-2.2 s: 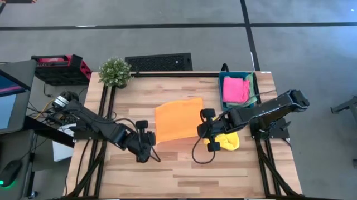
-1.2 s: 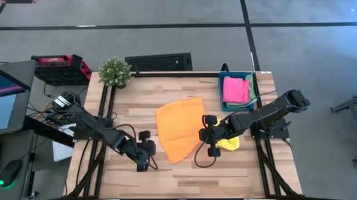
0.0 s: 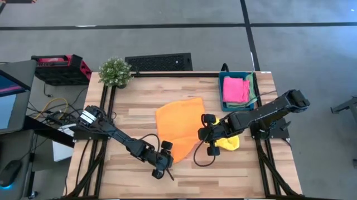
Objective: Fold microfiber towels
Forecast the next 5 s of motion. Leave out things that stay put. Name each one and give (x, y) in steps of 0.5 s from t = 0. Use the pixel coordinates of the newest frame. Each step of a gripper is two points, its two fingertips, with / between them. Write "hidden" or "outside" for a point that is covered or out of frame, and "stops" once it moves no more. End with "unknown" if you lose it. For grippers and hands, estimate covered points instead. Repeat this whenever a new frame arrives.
orange microfiber towel: (180, 128) (180, 126) (180, 124) (180, 121) (181, 116) stops
robot's left gripper: (174, 160)/(172, 165) (172, 161)/(172, 162) (164, 163)/(164, 163) (160, 138)/(160, 138) (158, 121)/(158, 121) (156, 114)/(156, 114) (154, 109)/(156, 112) (157, 116)/(158, 122) (162, 127)/(161, 133) (161, 128)/(161, 133) (162, 126)/(162, 130)
robot's right gripper: (201, 139)/(201, 138) (201, 139)/(201, 138) (201, 139)/(201, 139) (199, 123)/(199, 123) (198, 105)/(198, 104) (197, 102)/(197, 101) (195, 99)/(196, 96) (195, 101)/(197, 93) (196, 113)/(197, 105) (198, 117)/(197, 109) (200, 118)/(199, 110)

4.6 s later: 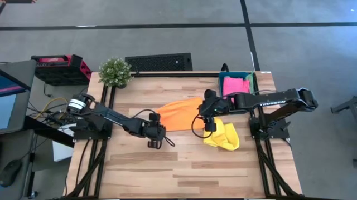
orange microfiber towel: (182, 115) (181, 115) (186, 114) (192, 114) (197, 113) (199, 113) (198, 113) (197, 113) (197, 113) stops
robot's left gripper: (161, 127)/(161, 133) (161, 127)/(161, 129) (171, 123)/(171, 123) (180, 118)/(180, 118) (197, 118)/(197, 118) (204, 119)/(204, 119) (206, 118)/(204, 119) (205, 116)/(202, 118) (189, 121)/(187, 124) (191, 127)/(188, 131) (191, 120)/(188, 124)
robot's right gripper: (198, 117)/(198, 109) (200, 119)/(199, 111) (205, 119)/(205, 111) (208, 118)/(208, 109) (211, 118)/(211, 109) (215, 115)/(216, 106) stops

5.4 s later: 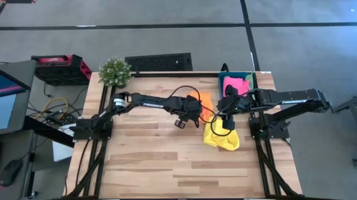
robot's left gripper: (190, 112)/(188, 115) (196, 105)/(195, 109) (201, 103)/(200, 107) (206, 103)/(205, 107) (193, 100)/(192, 104) (179, 96)/(178, 102) (175, 101)/(174, 106) stops
robot's right gripper: (216, 115)/(217, 106) (216, 115)/(217, 106) (217, 115)/(217, 107) (217, 115)/(217, 107) (212, 109)/(214, 101) (205, 101)/(209, 95) (201, 100)/(205, 95) (202, 97)/(206, 91) (202, 97)/(206, 92) (204, 99)/(208, 94) (203, 101)/(206, 95)

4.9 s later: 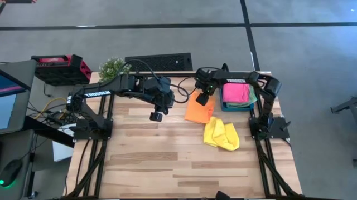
orange microfiber towel: (200, 107) (201, 107) (202, 107) (206, 103) (215, 98) (226, 93) (229, 91) (232, 91) (234, 91) stops
robot's left gripper: (173, 102)/(172, 107) (173, 102)/(172, 107) (172, 102)/(171, 108) (172, 102)/(171, 108) (172, 102)/(171, 108) (172, 102)/(171, 108) (172, 102)/(171, 108) (172, 102)/(171, 108) (172, 103)/(170, 108) (171, 105)/(170, 110) (173, 115)/(171, 120)
robot's right gripper: (202, 99)/(206, 93) (203, 101)/(205, 96) (206, 99)/(207, 98) (210, 92)/(210, 91) (222, 86)/(222, 86) (235, 84)/(235, 83) (240, 82)/(240, 82) (240, 80)/(240, 79) (239, 82)/(239, 77) (238, 91)/(239, 83) (227, 116)/(229, 108)

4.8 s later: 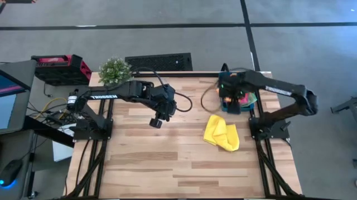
robot's left gripper: (174, 111)/(172, 116) (173, 120)/(171, 125) stops
robot's right gripper: (230, 104)/(231, 96) (226, 124)/(232, 118) (221, 130)/(226, 124) (222, 130)/(227, 124) (222, 131)/(226, 125) (219, 134)/(223, 128) (223, 137)/(227, 131) (221, 138)/(226, 133) (223, 136)/(225, 133) (223, 134)/(223, 134) (220, 133)/(220, 133)

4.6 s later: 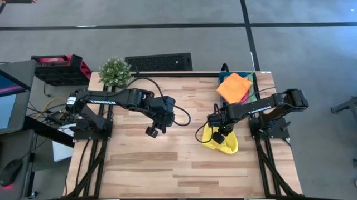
robot's left gripper: (172, 121)/(169, 126) (170, 121)/(168, 126) (169, 121)/(167, 126) (169, 121)/(167, 126) (169, 121)/(167, 126) (169, 121)/(167, 126) (169, 121)/(167, 126) (169, 121)/(167, 126) (169, 121)/(167, 126) (171, 123)/(169, 128) (192, 120)/(190, 125)
robot's right gripper: (223, 134)/(223, 133) (219, 133)/(219, 133) (222, 135)/(223, 133) (222, 137)/(226, 133) (223, 137)/(226, 134) (223, 137)/(224, 136) (223, 137)/(224, 135) (223, 139)/(225, 136) (223, 136)/(223, 136) (229, 124)/(229, 124) (231, 124)/(231, 124)

